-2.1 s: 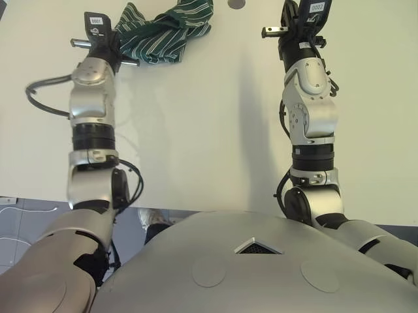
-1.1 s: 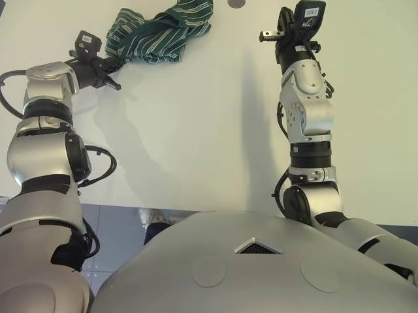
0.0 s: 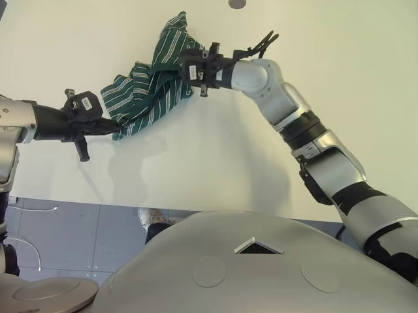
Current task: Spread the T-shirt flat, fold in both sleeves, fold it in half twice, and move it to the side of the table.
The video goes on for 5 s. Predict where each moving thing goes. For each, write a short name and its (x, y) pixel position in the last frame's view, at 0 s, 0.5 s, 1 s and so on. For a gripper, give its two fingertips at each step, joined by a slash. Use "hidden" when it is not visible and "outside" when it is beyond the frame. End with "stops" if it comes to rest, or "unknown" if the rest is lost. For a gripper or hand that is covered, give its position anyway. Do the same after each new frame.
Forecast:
green striped T-shirt: (156, 82) (156, 82) (157, 38) (227, 3) (208, 12) (212, 115) (214, 129) (213, 119) (213, 115) (214, 113) (218, 112)
left gripper: (122, 126)/(122, 129) (127, 122)/(127, 125) outside outside outside (157, 115)/(158, 121) (166, 66)/(167, 75) (157, 87)/(157, 92) (127, 103)/(133, 109) (124, 120)/(129, 125) (159, 129)/(161, 132)
right gripper: (178, 77)/(179, 60) (179, 74)/(180, 70) outside outside outside (274, 126)/(275, 121) (267, 67)/(268, 61) (267, 60)/(267, 55) (248, 101)/(249, 97) (249, 117)/(250, 113) (256, 115)/(256, 111)

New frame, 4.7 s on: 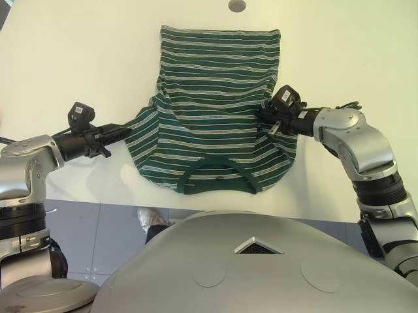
green striped T-shirt: (215, 113) (221, 112) (221, 112) (222, 112) (224, 113) (224, 113) (223, 113) (223, 113) (217, 117) (213, 85) (206, 82)
left gripper: (129, 128)/(133, 131) (179, 129)/(180, 132) (175, 124)/(179, 130) (171, 120)/(177, 127) (169, 117)/(174, 124) (161, 124)/(166, 138) (167, 142)/(167, 162) (182, 161)/(180, 175) (168, 153)/(168, 156) (172, 59)/(171, 63) (183, 75)/(182, 80)
right gripper: (255, 116)/(256, 112) (256, 113)/(257, 110) (274, 118)/(275, 114) (294, 129)/(295, 125) (287, 145)/(288, 141) (284, 153)/(286, 140) (292, 179)/(284, 160) (272, 185)/(271, 176) (282, 149)/(282, 145) (270, 44)/(272, 40) (238, 65)/(240, 61)

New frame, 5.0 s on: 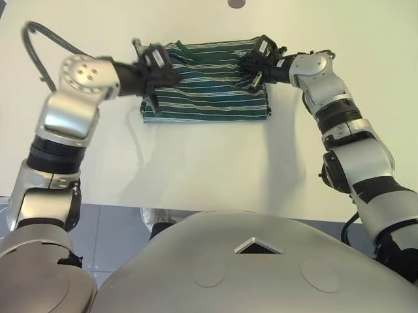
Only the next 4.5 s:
green striped T-shirt: (206, 82) (205, 94) (207, 107) (216, 117) (226, 128) (219, 91) (215, 80) (323, 70) (390, 86) (412, 99)
left gripper: (183, 75)/(182, 80) (180, 99)/(180, 107) (178, 123)/(178, 133) (182, 149)/(182, 157) (186, 176)/(186, 180) (176, 70)/(177, 74) (143, 49)/(148, 52) (145, 63)/(149, 64) (146, 43)/(150, 43) (141, 26)/(145, 26)
right gripper: (238, 65)/(240, 61) (254, 91)/(255, 85) (267, 117)/(268, 108) (271, 138)/(271, 132) (274, 160)/(273, 156) (253, 67)/(253, 63) (244, 25)/(247, 19) (332, 67)/(336, 61) (394, 35)/(398, 32) (387, 17)/(391, 15)

